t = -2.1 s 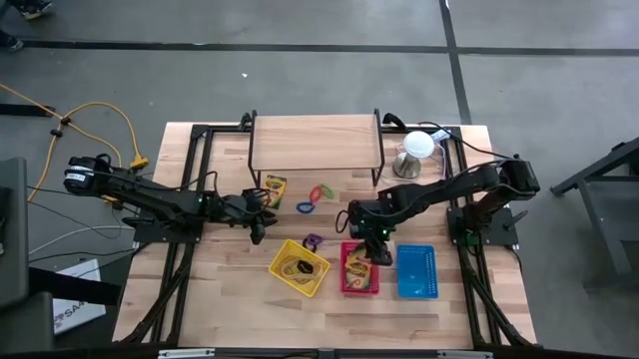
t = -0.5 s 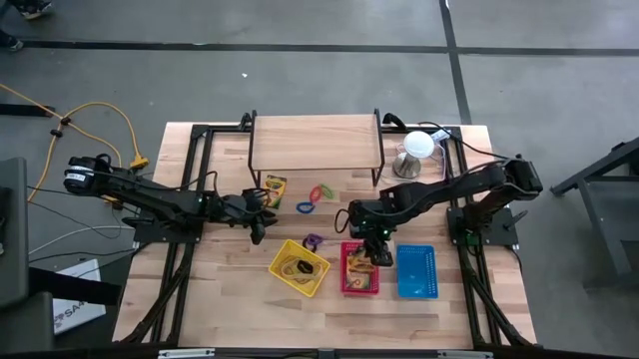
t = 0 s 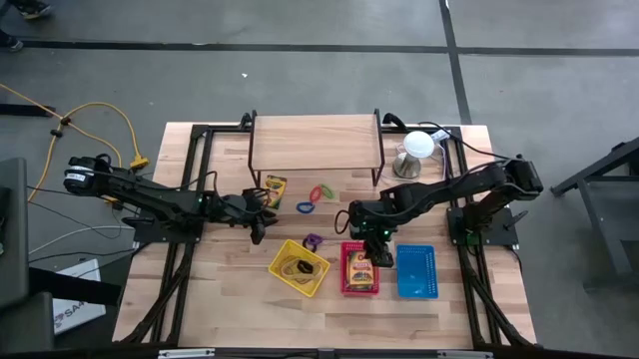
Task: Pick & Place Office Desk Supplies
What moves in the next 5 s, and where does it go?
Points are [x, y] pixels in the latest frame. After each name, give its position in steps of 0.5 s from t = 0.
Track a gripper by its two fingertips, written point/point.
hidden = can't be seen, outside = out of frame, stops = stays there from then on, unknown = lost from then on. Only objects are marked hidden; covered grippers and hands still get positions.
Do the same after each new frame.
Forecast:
yellow crayon box: [273, 191] [273, 191] [273, 191] [273, 191] [273, 191] [274, 191] [279, 200] [284, 211] [289, 216] [293, 219] [296, 219]
blue hair tie: [306, 207] [306, 207] [306, 207] [306, 207] [306, 207] [306, 207] [306, 207] [307, 208] [311, 210] [315, 212] [318, 212]
robot's left gripper: [276, 216]/[278, 221] [276, 216]/[278, 221] [274, 214]/[276, 219] [271, 201]/[274, 206] [266, 198]/[270, 202] [267, 196]/[271, 200] [273, 210]/[277, 214] [273, 223]/[276, 228] [279, 227]/[281, 232] [286, 224]/[288, 230] [292, 224]/[292, 230]
robot's right gripper: [366, 258]/[365, 250] [362, 256]/[361, 248] [340, 249]/[339, 241] [336, 248]/[335, 240] [336, 247]/[335, 239] [337, 247]/[335, 239] [337, 247]/[335, 239] [329, 249]/[329, 242] [314, 237]/[316, 231] [313, 238]/[314, 232] [314, 234]/[317, 228]

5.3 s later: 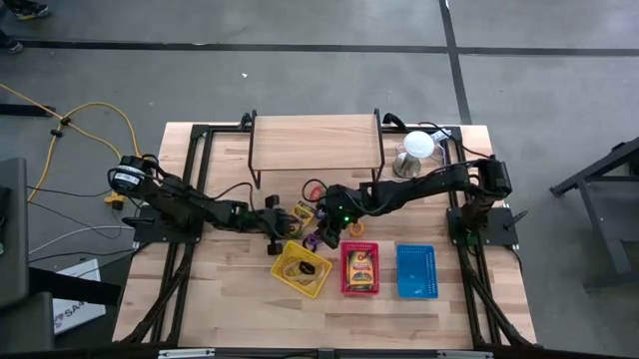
robot's left gripper: [295, 224]/[295, 230] [296, 214]/[297, 220] [287, 210]/[287, 216] [280, 212]/[281, 218] [285, 217]/[285, 223] [292, 219]/[291, 225] stops
robot's right gripper: [315, 233]/[317, 227] [315, 233]/[317, 227] [315, 233]/[317, 227] [316, 237]/[319, 231] [319, 235]/[322, 230] [323, 233]/[327, 228] [326, 232]/[330, 228] [320, 230]/[325, 227] [311, 228]/[316, 227] [316, 224]/[322, 225] [313, 227]/[319, 228]

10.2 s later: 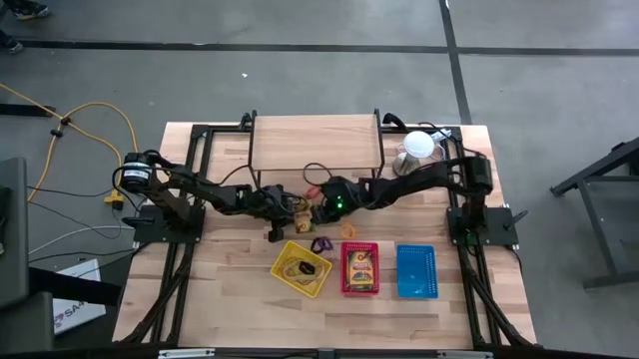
yellow crayon box: [304, 215] [312, 217] [321, 218] [334, 224] [348, 241] [357, 258] [358, 265] [359, 267] stops
robot's right gripper: [310, 222]/[310, 222] [321, 219]/[321, 219] [324, 217]/[324, 217] [344, 230]/[344, 230] [360, 249]/[360, 249] [369, 263]/[369, 263] [369, 271]/[369, 271] [370, 274]/[370, 274] [367, 269]/[369, 270] [365, 269]/[370, 270] [363, 266]/[367, 265]

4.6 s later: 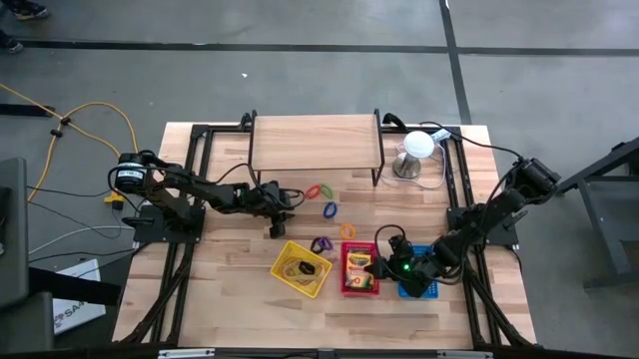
robot's right gripper: [365, 270]/[370, 270] [361, 263]/[366, 262] [350, 242]/[354, 239] [345, 236]/[348, 232] [343, 222]/[345, 217] [347, 219]/[348, 212] [348, 226]/[349, 219] [348, 229]/[349, 222] stops

